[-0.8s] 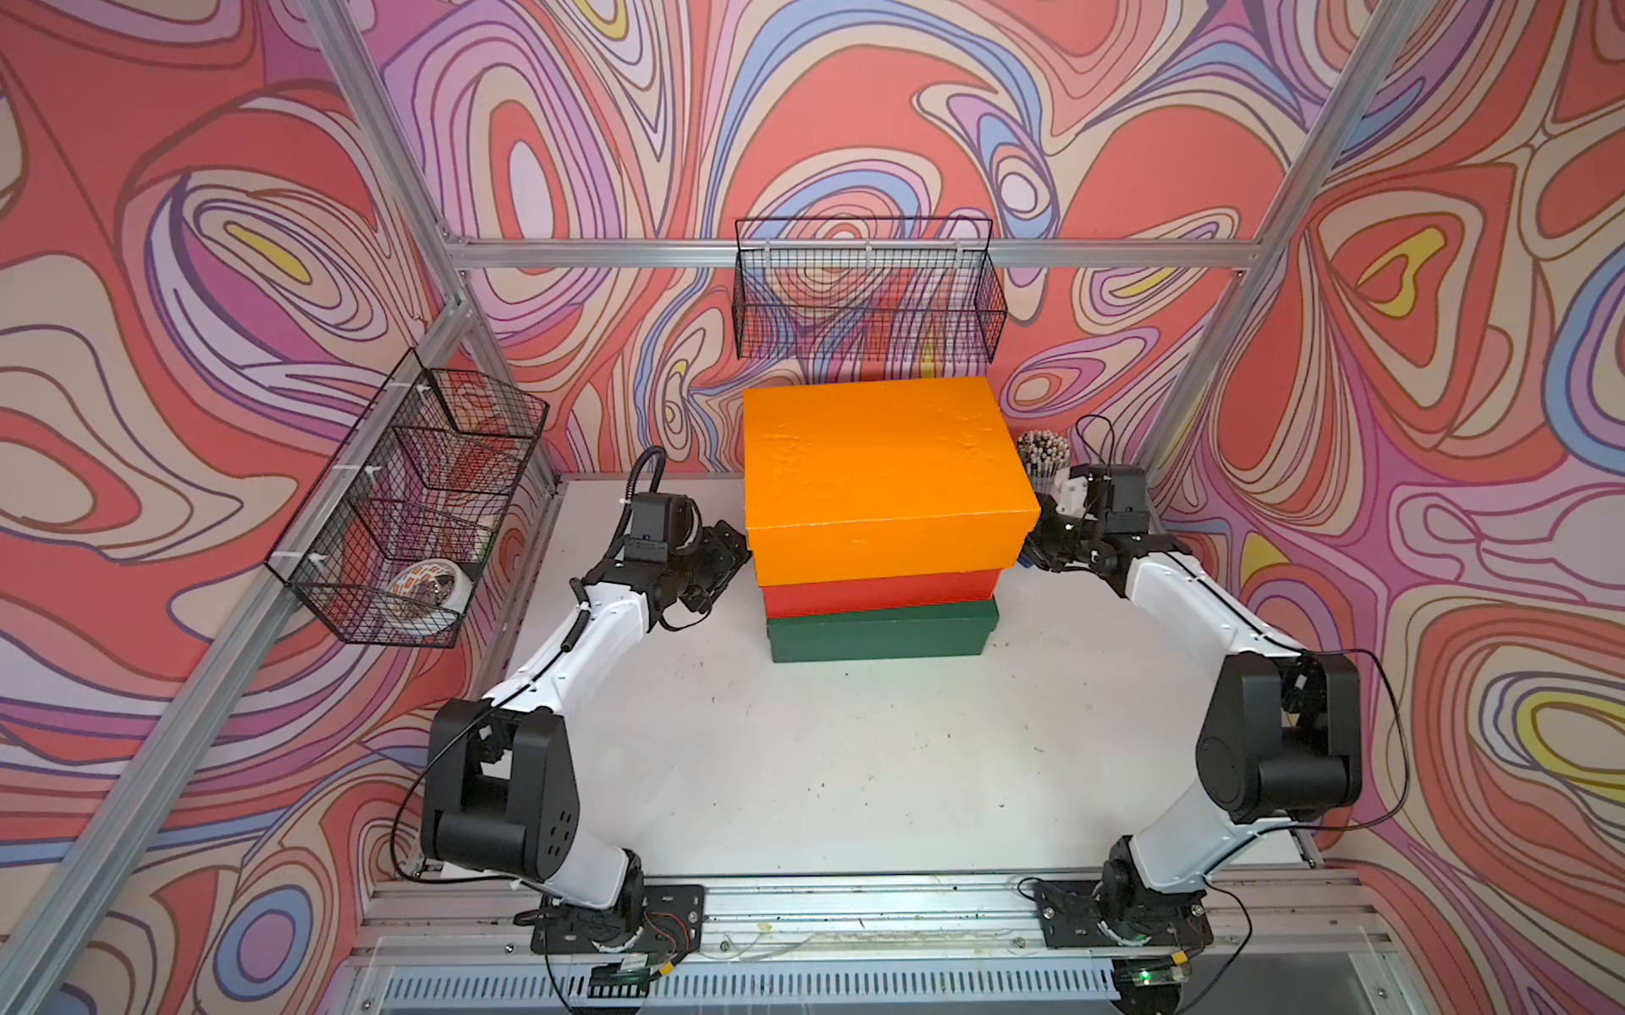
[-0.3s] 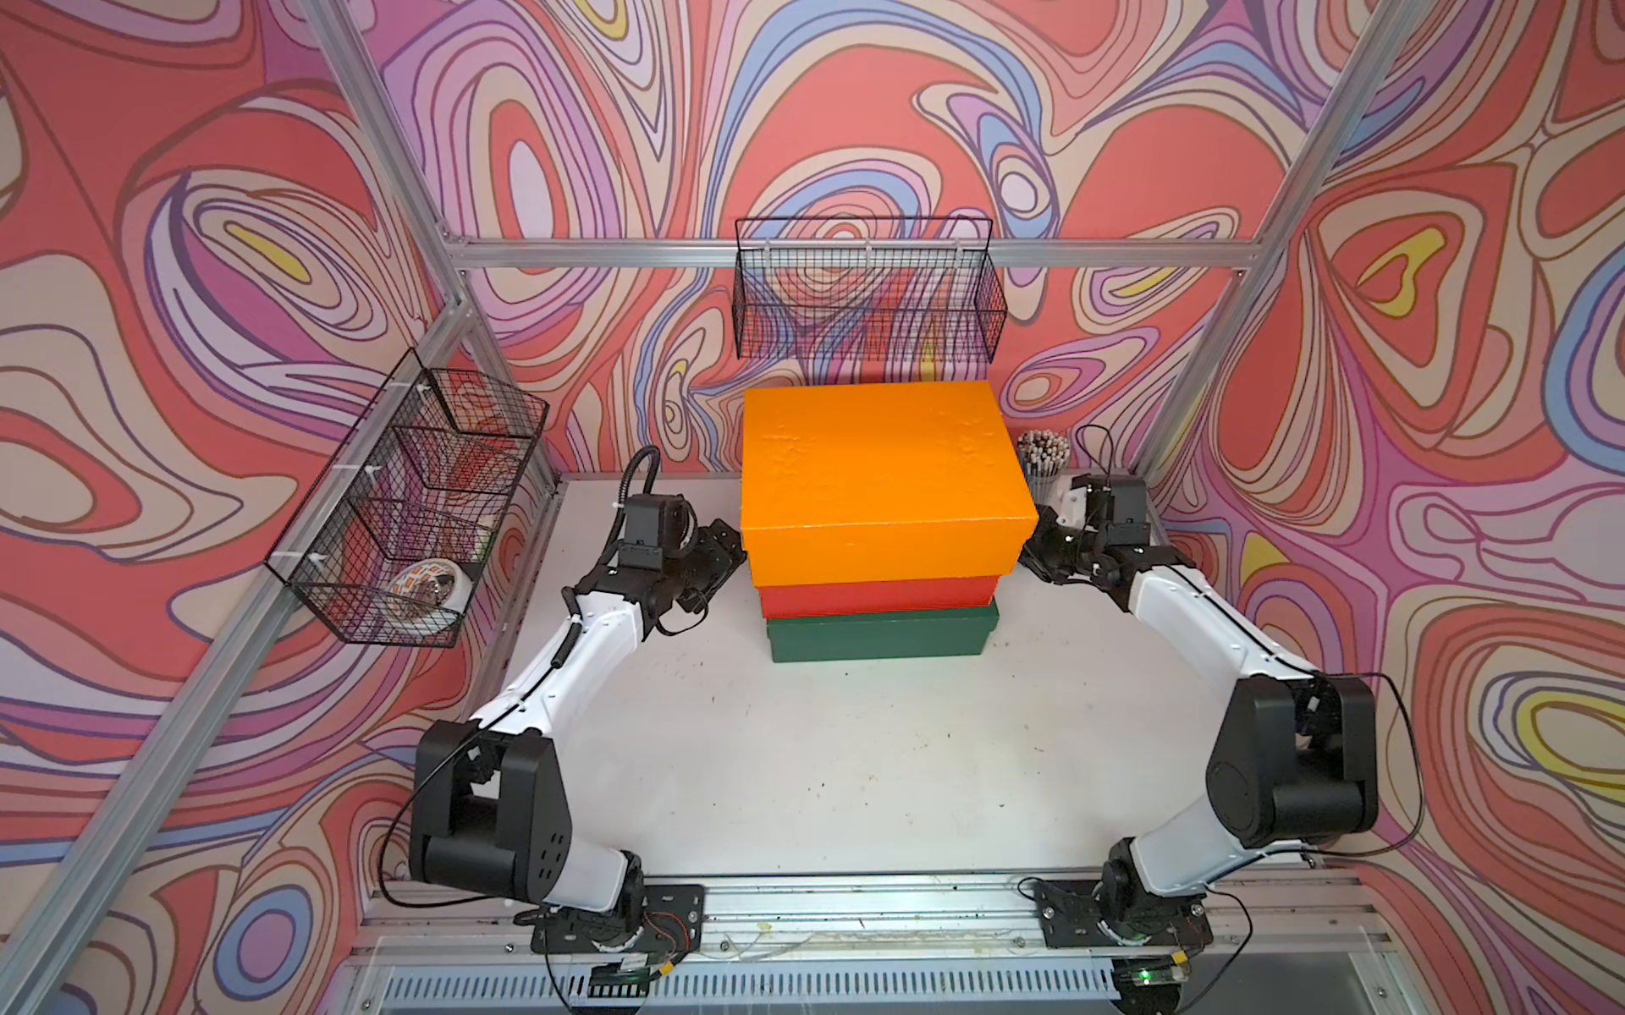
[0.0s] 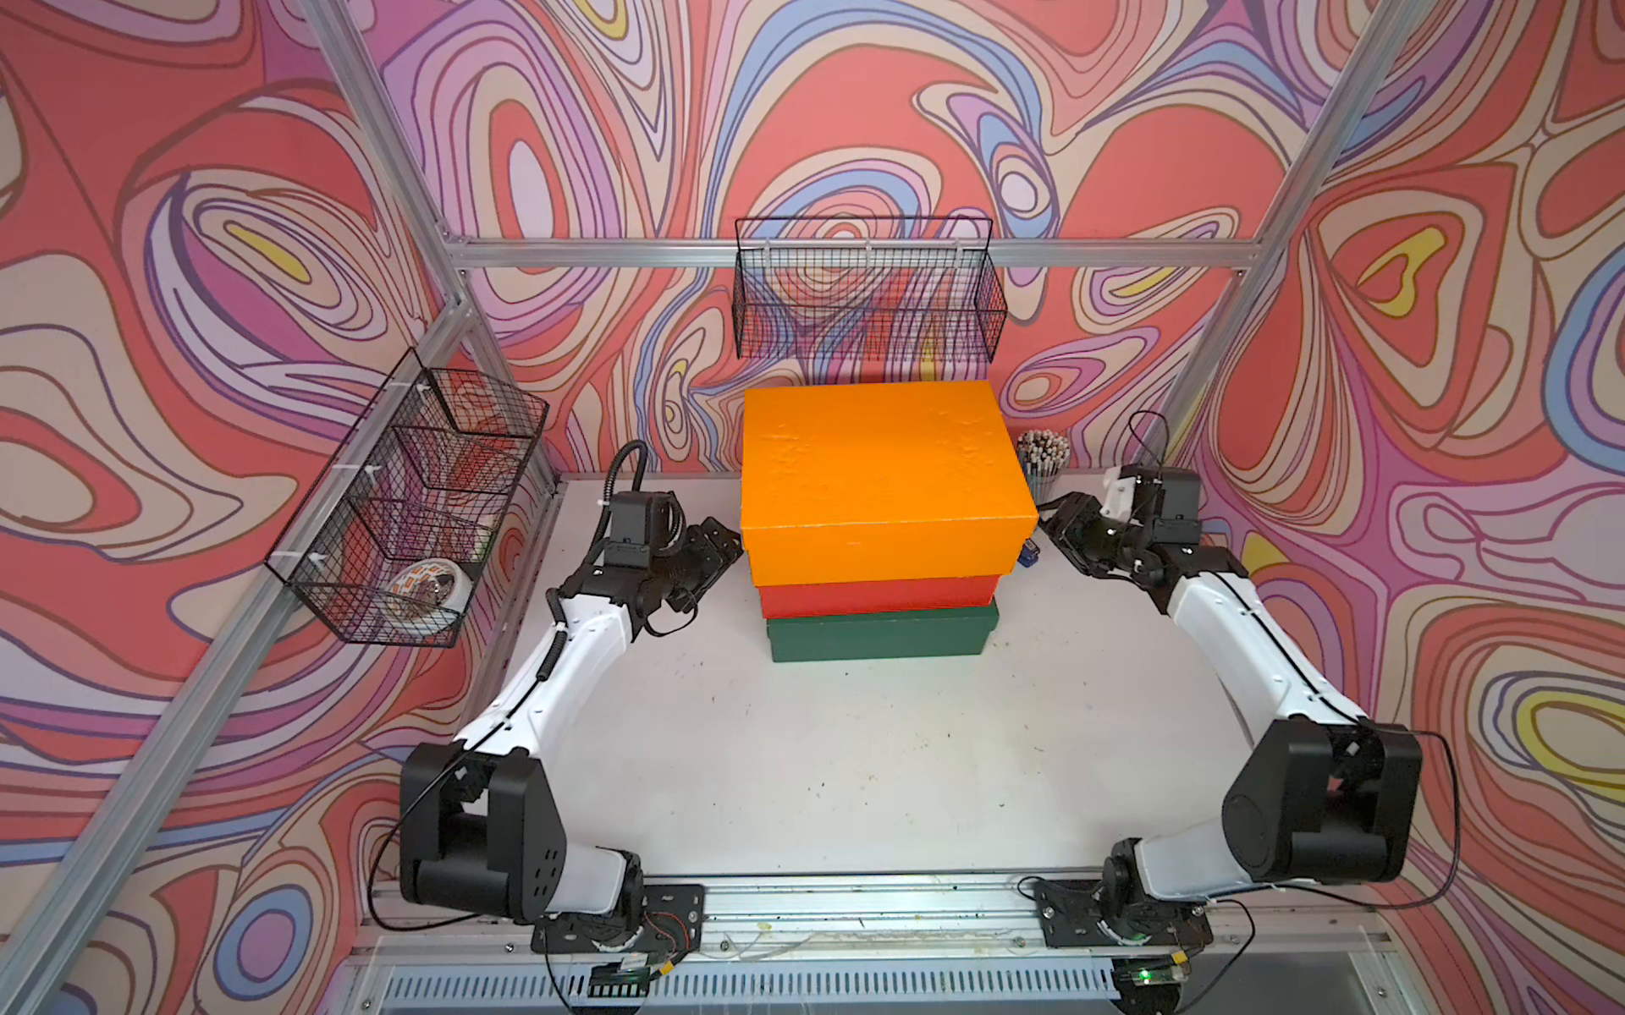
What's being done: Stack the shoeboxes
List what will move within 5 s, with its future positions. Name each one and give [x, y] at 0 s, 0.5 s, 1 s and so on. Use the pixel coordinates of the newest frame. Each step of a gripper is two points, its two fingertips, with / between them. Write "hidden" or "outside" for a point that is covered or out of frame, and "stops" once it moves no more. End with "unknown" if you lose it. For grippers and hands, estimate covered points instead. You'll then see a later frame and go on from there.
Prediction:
robot's left gripper: [710, 576]/[742, 539] [679, 601]/[716, 564] [723, 613]/[759, 581] [730, 599]/[766, 566] [718, 593]/[759, 562] [621, 666]/[680, 643] [604, 655]/[669, 643] [606, 625]/[670, 616] [615, 617]/[678, 611] stops
robot's right gripper: [1031, 511]/[1051, 535] [1063, 544]/[1088, 567] [1020, 561]/[1042, 581] [1009, 544]/[1032, 565] [1016, 538]/[1045, 562] [1075, 608]/[1132, 635] [1064, 608]/[1125, 629] [1039, 581]/[1098, 590] [1043, 611]/[1103, 622] [1028, 581]/[1087, 587] [1026, 584]/[1085, 589]

